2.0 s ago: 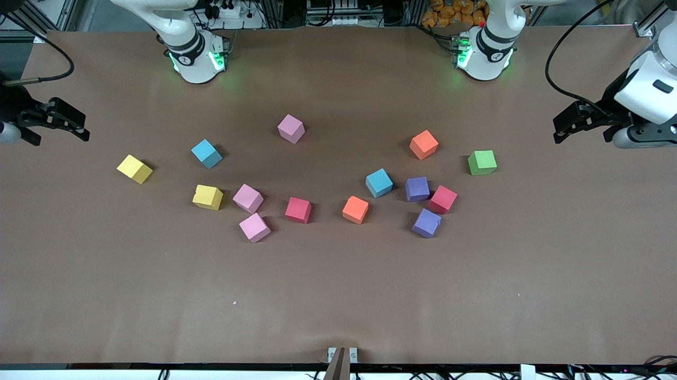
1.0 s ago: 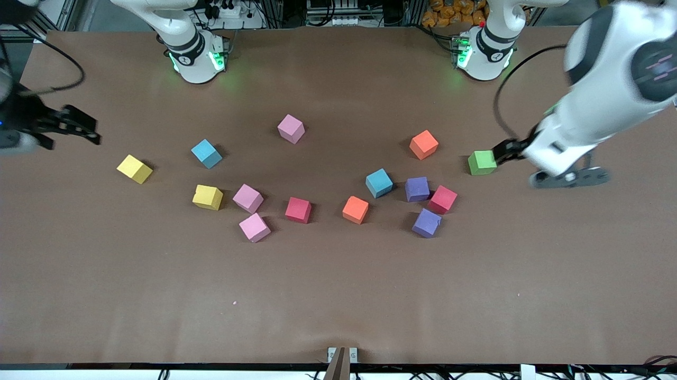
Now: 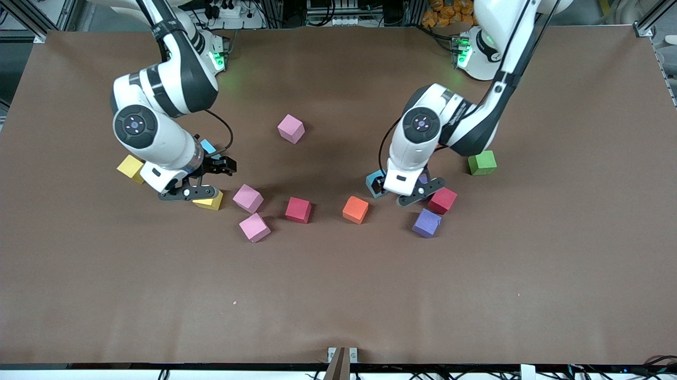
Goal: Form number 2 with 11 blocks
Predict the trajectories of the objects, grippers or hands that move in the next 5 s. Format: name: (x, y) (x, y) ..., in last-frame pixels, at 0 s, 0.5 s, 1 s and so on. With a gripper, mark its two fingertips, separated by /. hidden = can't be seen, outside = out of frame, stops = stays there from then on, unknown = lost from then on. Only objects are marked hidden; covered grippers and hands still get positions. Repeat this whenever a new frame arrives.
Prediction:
teal cube: (379, 183) (379, 183) (379, 183) hidden hidden hidden (341, 117) stops
pink cube: (291, 129) (291, 129) (291, 129) (291, 129) (291, 129) (290, 129) (280, 135) (273, 140) (279, 136) (299, 124) (306, 119)
robot's left gripper: (382, 191)/(409, 178) (373, 193)/(399, 181) (373, 192)/(398, 180) (369, 187)/(387, 177) (355, 168)/(369, 162) (339, 129)/(353, 127) (333, 117)/(348, 116) (331, 115)/(350, 114) (334, 119)/(360, 116) (372, 159)/(399, 150) (398, 186)/(426, 178)
robot's right gripper: (197, 175)/(229, 173) (217, 165)/(246, 166) (258, 140)/(283, 148) (265, 129)/(288, 140) (276, 127)/(298, 138) (277, 125)/(298, 136) (276, 132)/(289, 140) (263, 137)/(273, 148) (267, 134)/(277, 146) (290, 120)/(298, 133) (301, 113)/(306, 127)

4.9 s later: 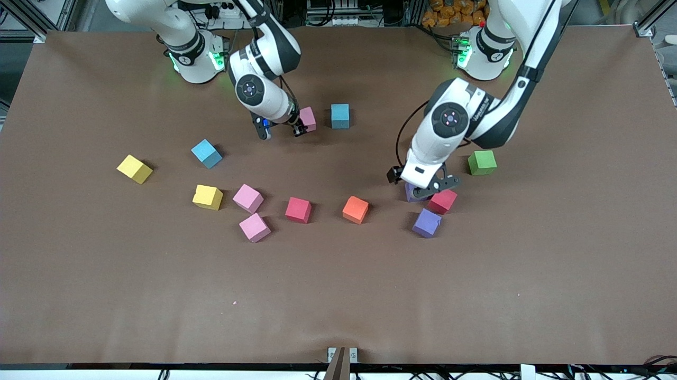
pink cube: (306, 119) (310, 120) (315, 121) (319, 119) (321, 118) stops
purple cube: (417, 189) (417, 189) (417, 189) (417, 189) hidden hidden (397, 167) (395, 158) (384, 144) (369, 131) (365, 123)
robot's left gripper: (396, 182)/(424, 174) (408, 197)/(436, 191) (405, 195)/(433, 191) (405, 193)/(432, 188) (404, 191)/(428, 188) (408, 191)/(424, 188) (394, 178)/(407, 171) (390, 158)/(401, 148) (379, 150)/(386, 138) (366, 137)/(369, 124) (365, 130)/(366, 117)
robot's right gripper: (299, 114)/(304, 128) (306, 116)/(310, 130) (311, 115)/(314, 128) (315, 114)/(317, 127) (318, 112)/(320, 125) (319, 111)/(320, 125) (321, 108)/(322, 121) (317, 101)/(320, 124) stops

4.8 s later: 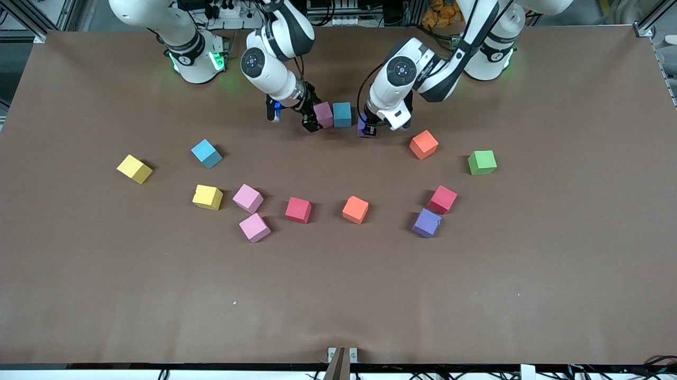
purple cube: (366, 125) (363, 120) (363, 117) (362, 116) (362, 115) (361, 115) (360, 114) stops
pink cube: (248, 198) (248, 198) (248, 198) (248, 198) (248, 198) (248, 198) (248, 199) (248, 199) (258, 195) (269, 191) (281, 186)
robot's left gripper: (365, 132)/(366, 118) (363, 127)/(363, 114) (364, 125)/(363, 112) (364, 124)/(363, 110) (363, 123)/(362, 110) (361, 123)/(361, 109) (359, 121)/(359, 108) (358, 121)/(358, 108) (355, 122)/(355, 109) (353, 122)/(353, 109) (352, 127)/(353, 104)
robot's right gripper: (318, 103)/(320, 127) (311, 104)/(316, 128) (284, 128)/(294, 150) (258, 154)/(275, 172) (236, 169)/(260, 183) (234, 180)/(258, 192) (228, 192)/(253, 202) (232, 195)/(256, 204) (237, 195)/(257, 202) (250, 189)/(266, 193) (273, 179)/(291, 181)

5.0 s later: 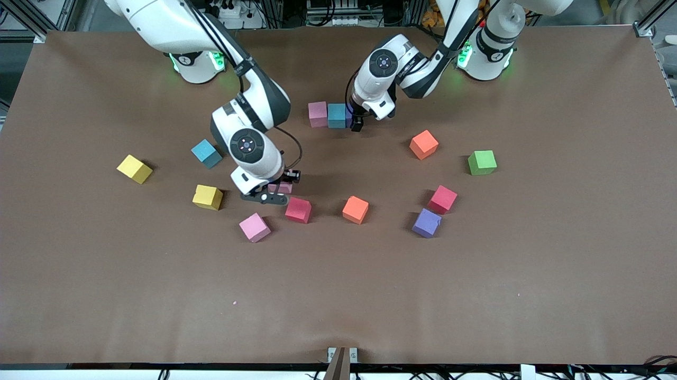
pink cube: (280, 186) (297, 175) (313, 163) hidden hidden (357, 132) stops
orange cube: (424, 145) (424, 145) (424, 145) (424, 145) (424, 145) (424, 145) (424, 145) (424, 146) (423, 147) (418, 151) (402, 156)
robot's left gripper: (352, 127)/(353, 104) (351, 127)/(352, 103) (379, 153)/(388, 128) (413, 168)/(430, 147) (418, 164)/(436, 145) (420, 161)/(438, 142) (419, 157)/(437, 139) (415, 154)/(435, 137) (416, 151)/(432, 141) (414, 153)/(428, 148) (397, 156)/(412, 153)
robot's right gripper: (273, 179)/(290, 181) (280, 177)/(297, 176) (303, 166)/(320, 164) (337, 151)/(353, 147) (343, 144)/(359, 140) (347, 135)/(362, 132) (347, 133)/(363, 131) (347, 132)/(364, 130) (344, 130)/(369, 126) (336, 142)/(364, 140) (297, 185)/(326, 188)

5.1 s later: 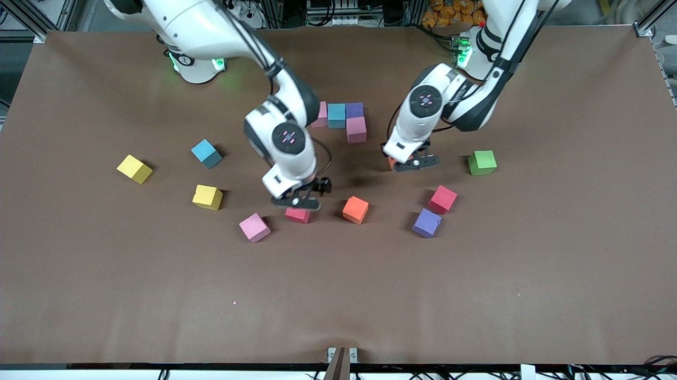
orange cube: (399, 157) (382, 158) (368, 154) (361, 150) (358, 149) (358, 148) (358, 148) (358, 148) (358, 148) hidden (358, 148)
red cube: (298, 210) (298, 210) (299, 211) (297, 214) (287, 210) (281, 201) (276, 192) (275, 185) (273, 181) (271, 178) (290, 176)
robot's left gripper: (392, 157)/(408, 154) (373, 162)/(389, 161) (360, 157)/(376, 157) (355, 152)/(371, 152) (351, 151)/(366, 151) (350, 151)/(365, 151) (350, 151)/(365, 150) (349, 149)/(364, 148) (343, 148)/(369, 147) (347, 163)/(375, 162) (383, 188)/(412, 186)
robot's right gripper: (292, 191)/(320, 193) (284, 204)/(311, 206) (285, 209)/(312, 210) (289, 212)/(306, 214) (277, 209)/(294, 208) (274, 202)/(291, 197) (267, 201)/(282, 191) (266, 198)/(278, 184) (263, 198)/(274, 183) (262, 197)/(273, 182) (287, 184)/(294, 167)

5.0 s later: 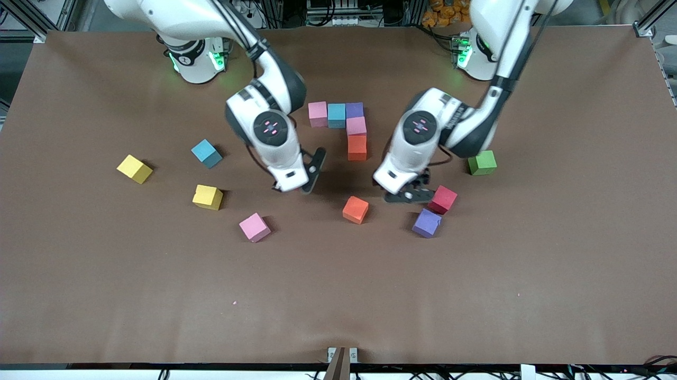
red cube: (290, 176) (317, 158) (328, 149) (330, 148) (332, 148) (334, 148) stops
red cube: (442, 199) (442, 199) (442, 199) (442, 199) (442, 199) (442, 199) (442, 199) (441, 197) (443, 194) (454, 186) (459, 178)
robot's left gripper: (382, 187)/(411, 186) (420, 195)/(450, 199) (434, 192)/(462, 201) (435, 191)/(463, 202) (434, 192)/(461, 203) (434, 191)/(460, 203) (432, 193)/(458, 204) (432, 195)/(449, 202) (433, 191)/(449, 197) (442, 183)/(459, 189) (446, 177)/(463, 181)
robot's right gripper: (286, 184)/(293, 168) (316, 165)/(318, 149) (329, 157)/(328, 140) (329, 155)/(328, 140) (332, 156)/(331, 141) (335, 155)/(334, 140) (336, 155)/(335, 140) (335, 156)/(335, 141) (337, 157)/(336, 142) (337, 161)/(336, 139) (337, 159)/(336, 134)

